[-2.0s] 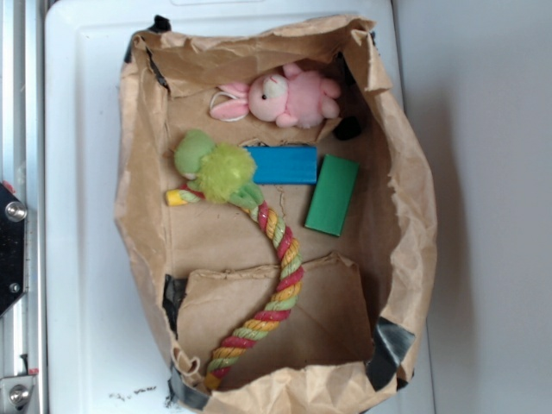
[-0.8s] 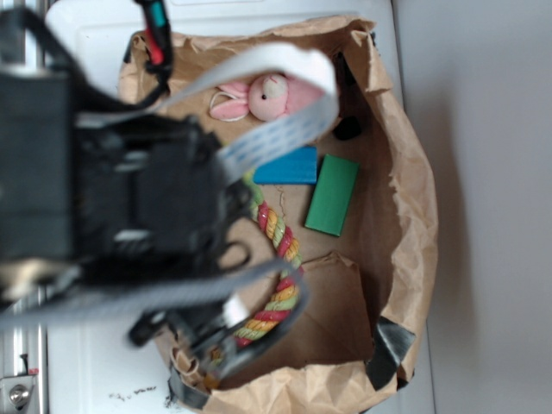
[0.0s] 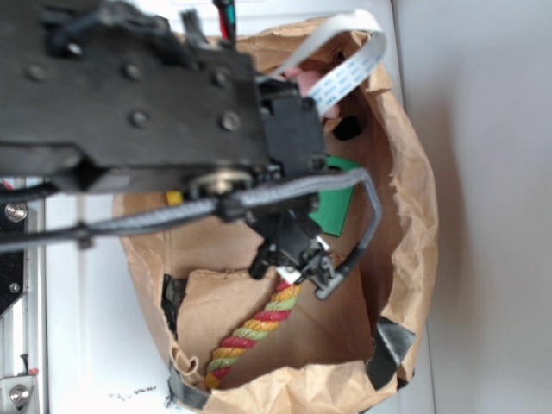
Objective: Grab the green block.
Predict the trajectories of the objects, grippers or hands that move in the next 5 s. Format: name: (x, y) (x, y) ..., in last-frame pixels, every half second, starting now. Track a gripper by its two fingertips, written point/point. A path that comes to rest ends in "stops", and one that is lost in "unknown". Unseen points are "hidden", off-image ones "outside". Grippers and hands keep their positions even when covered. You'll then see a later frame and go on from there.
robot gripper: (261, 178)/(305, 142) (304, 182)/(344, 148) (321, 198)/(360, 164) (328, 204)/(367, 170) (322, 208)/(361, 173) (310, 216)/(352, 179) (312, 216)/(354, 180) (313, 216)/(357, 182) (317, 217)/(361, 184) (323, 216)/(365, 181) (322, 220)/(365, 182)

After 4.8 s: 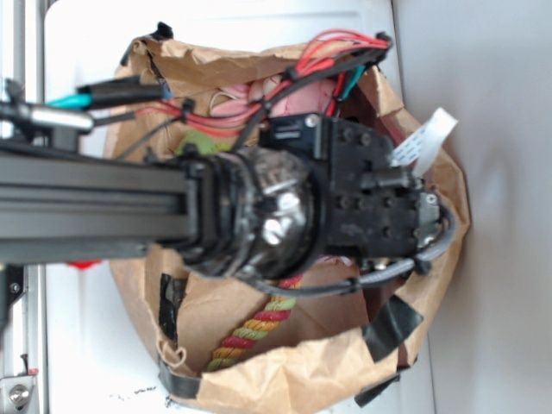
robot gripper: (324, 216)/(367, 180) (320, 223)/(363, 184) (317, 220)/(361, 183) (315, 217)/(358, 182) (315, 215)/(358, 181) (315, 213)/(358, 179) (317, 214)/(361, 183) (320, 217)/(364, 188) (320, 218)/(365, 190) (316, 215)/(361, 185) (313, 208)/(359, 178)

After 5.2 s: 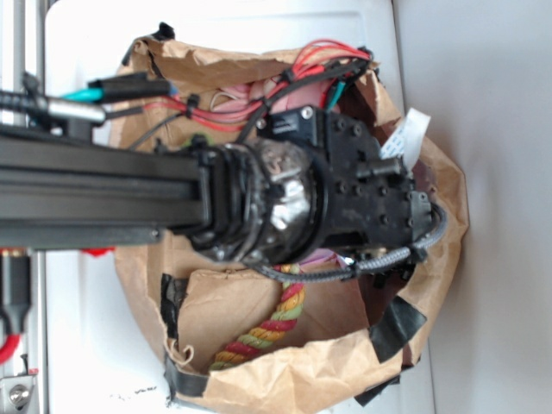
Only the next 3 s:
green block: hidden hidden hidden hidden (340, 191) (334, 196) (300, 205)
robot gripper: (311, 203)/(360, 173) (316, 193)/(365, 186) (317, 187)/(367, 188) (321, 182)/(364, 189) (319, 179)/(360, 190) (312, 182)/(357, 195) (276, 184)/(328, 210)

